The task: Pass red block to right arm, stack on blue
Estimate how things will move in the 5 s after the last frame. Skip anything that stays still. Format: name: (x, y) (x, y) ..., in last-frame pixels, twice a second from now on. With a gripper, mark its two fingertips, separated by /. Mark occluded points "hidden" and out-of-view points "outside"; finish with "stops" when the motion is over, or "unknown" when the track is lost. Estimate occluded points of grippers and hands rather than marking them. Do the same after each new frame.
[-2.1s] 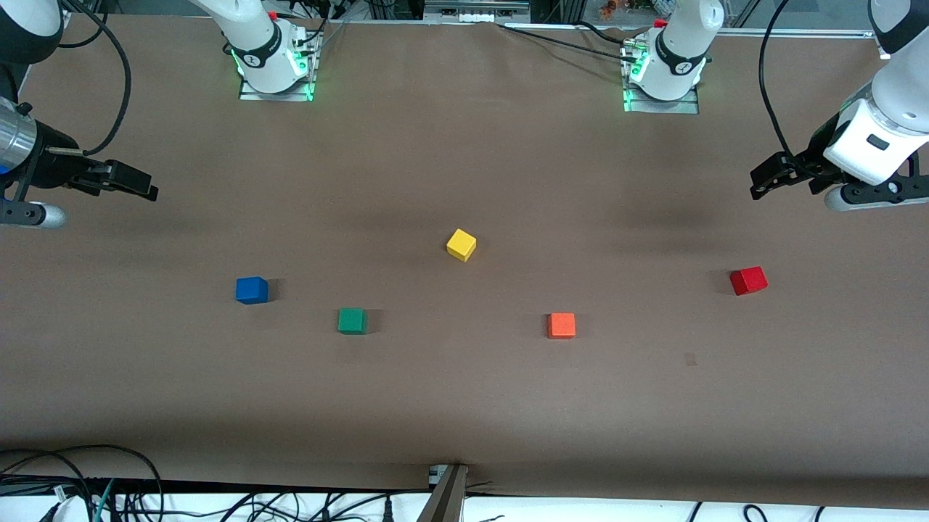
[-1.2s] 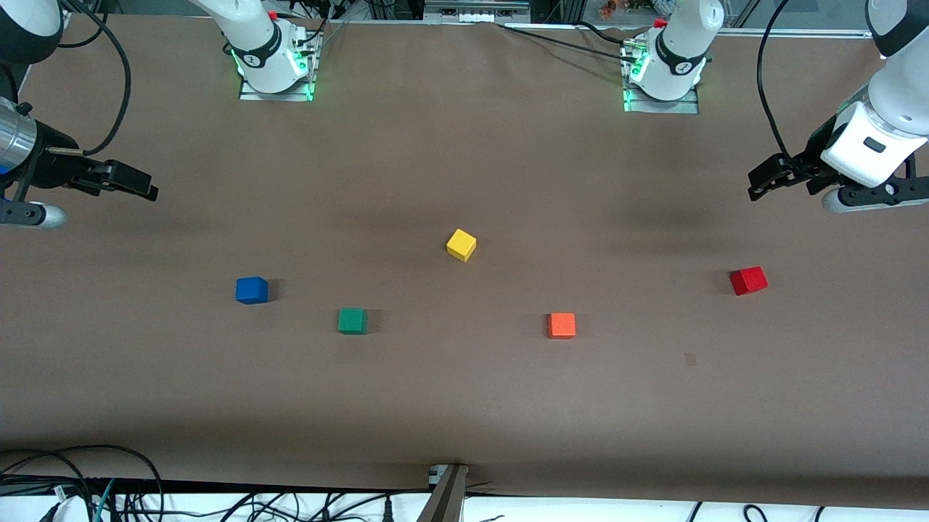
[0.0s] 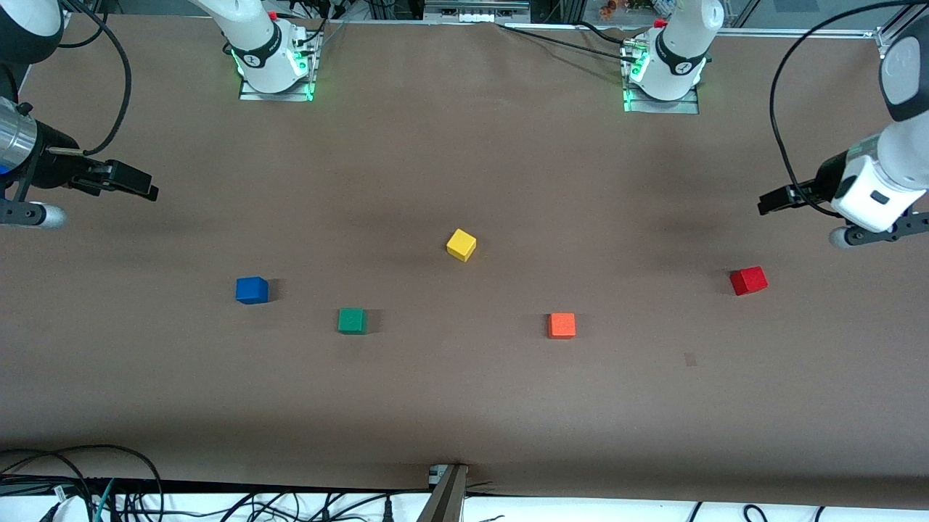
red block: (748, 281) (748, 281) (748, 281) (748, 281) (748, 281) (748, 282) (750, 291) (736, 309) (671, 298) (585, 273) (506, 247)
robot's left gripper: (762, 209)/(810, 199) (769, 247)/(811, 235) (750, 285)/(791, 276) (742, 286)/(782, 282) (736, 285)/(773, 281) (736, 281)/(758, 279) (736, 291)/(759, 291) (720, 308)/(746, 315) (657, 295)/(680, 309) (563, 255)/(581, 276) (497, 238)/(509, 266)
robot's right gripper: (101, 191)/(153, 195) (101, 191)/(153, 195) (101, 191)/(153, 195) (101, 191)/(153, 195) (101, 191)/(153, 195) (101, 191)/(153, 195) (101, 191)/(153, 195) (99, 192)/(150, 197) (113, 202)/(163, 208) (147, 208)/(193, 212) (225, 210)/(252, 210)

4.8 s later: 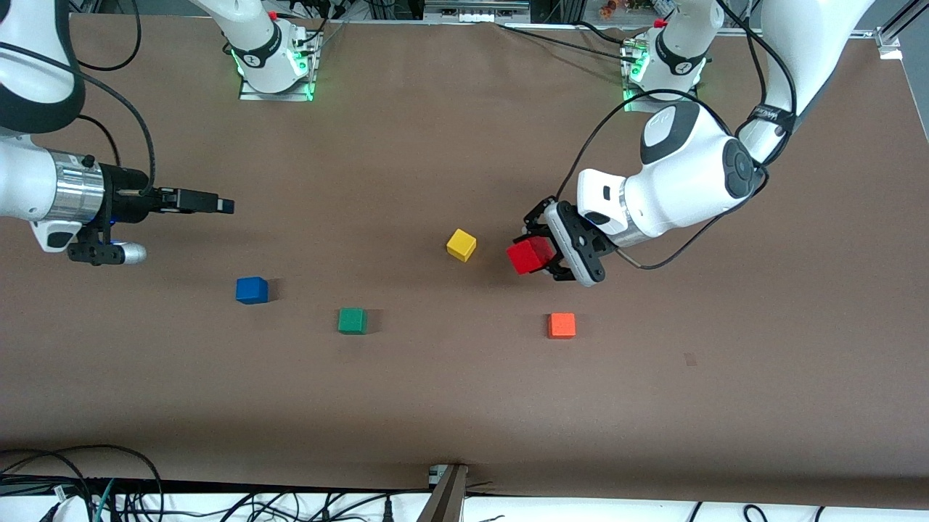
red block: (530, 255) (475, 239) (434, 234) (426, 240) (428, 245) (428, 246) (428, 246) (428, 246) (428, 246) (428, 246) (411, 254)
robot's left gripper: (518, 242)/(531, 268) (454, 219)/(465, 250) (420, 222)/(430, 252) (414, 227)/(424, 257) (416, 230)/(426, 260) (417, 232)/(427, 262) (417, 232)/(427, 262) (417, 232)/(427, 262) (416, 231)/(427, 261) (417, 224)/(432, 268) (427, 227)/(445, 279)
robot's right gripper: (195, 207)/(230, 208) (269, 224)/(281, 228) (327, 235)/(319, 246) (389, 238)/(377, 245) (399, 245)/(379, 254) (423, 245)/(399, 253) (428, 245)/(401, 256) (436, 249)/(409, 260) (439, 253)/(421, 261) (439, 254)/(424, 261) (426, 261)/(410, 270)

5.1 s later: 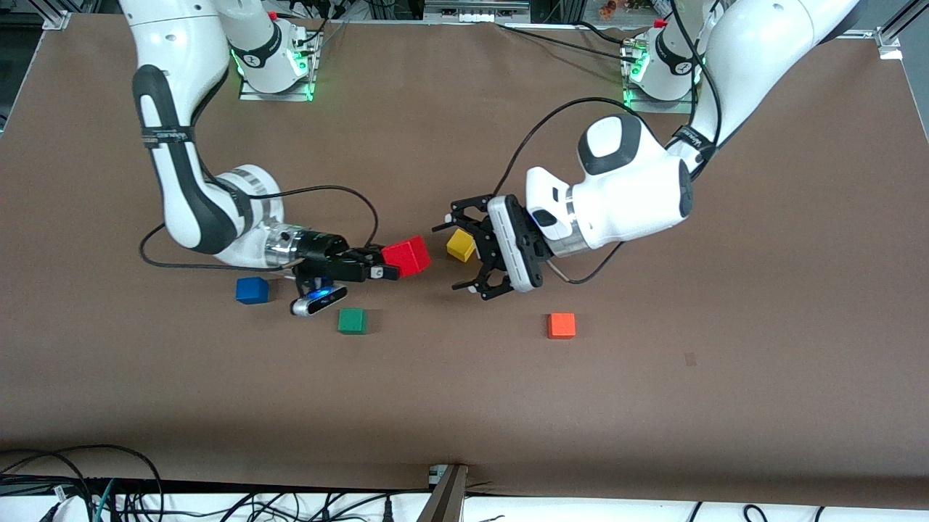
red block: (406, 257) (361, 257) (316, 261) (271, 266) (230, 272) (233, 279) (234, 285) stops
robot's left gripper: (434, 231)/(452, 283) (454, 221)/(469, 275) (486, 213)/(501, 267) (551, 213)/(576, 261) (626, 217)/(666, 255) (683, 216)/(732, 248) (723, 209)/(782, 233) (752, 180)/(815, 188) (779, 182)/(838, 185) stops
robot's right gripper: (416, 264)/(402, 272) (365, 268)/(362, 272) (310, 262)/(320, 260) (244, 268)/(263, 265) (216, 284)/(239, 281) (228, 292)/(251, 288) (224, 296)/(248, 292) stops

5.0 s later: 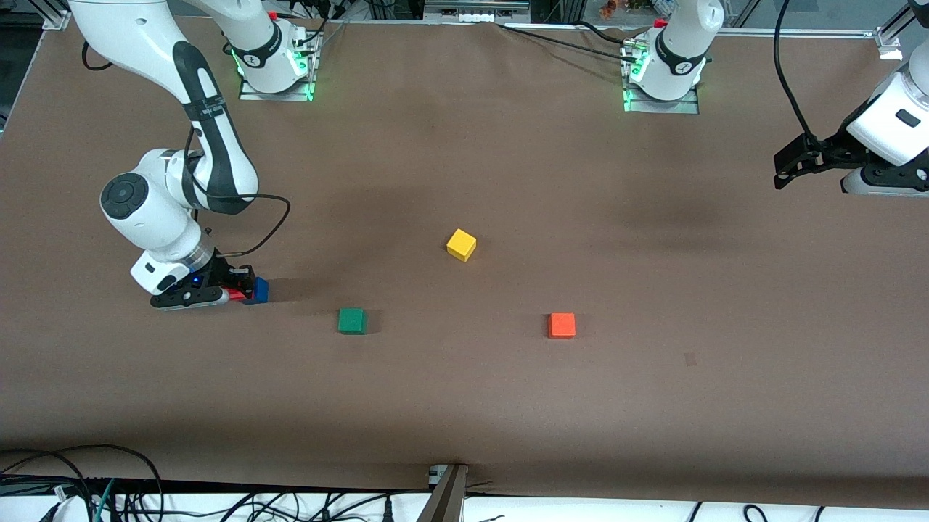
robot's right gripper: (223, 298)/(247, 296) (224, 298)/(248, 296) (227, 298)/(250, 296) (227, 298)/(250, 296) (220, 298)/(253, 295) (214, 298)/(254, 294) (212, 301)/(254, 296) (199, 290)/(241, 284) (148, 245)/(194, 239) (88, 201)/(140, 193) (45, 190)/(103, 183)

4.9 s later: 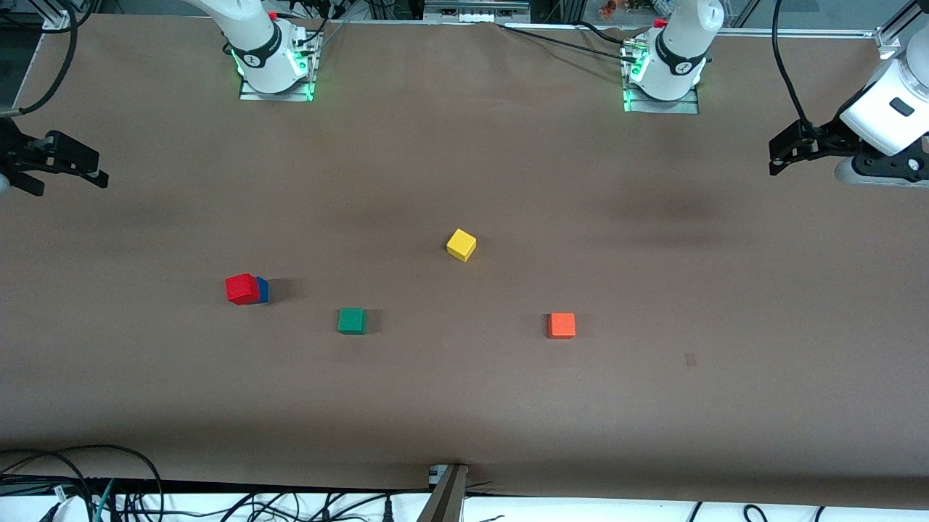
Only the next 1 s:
robot's right gripper: (46, 190)/(104, 183) (85, 175)/(141, 172) (81, 174)/(140, 171)

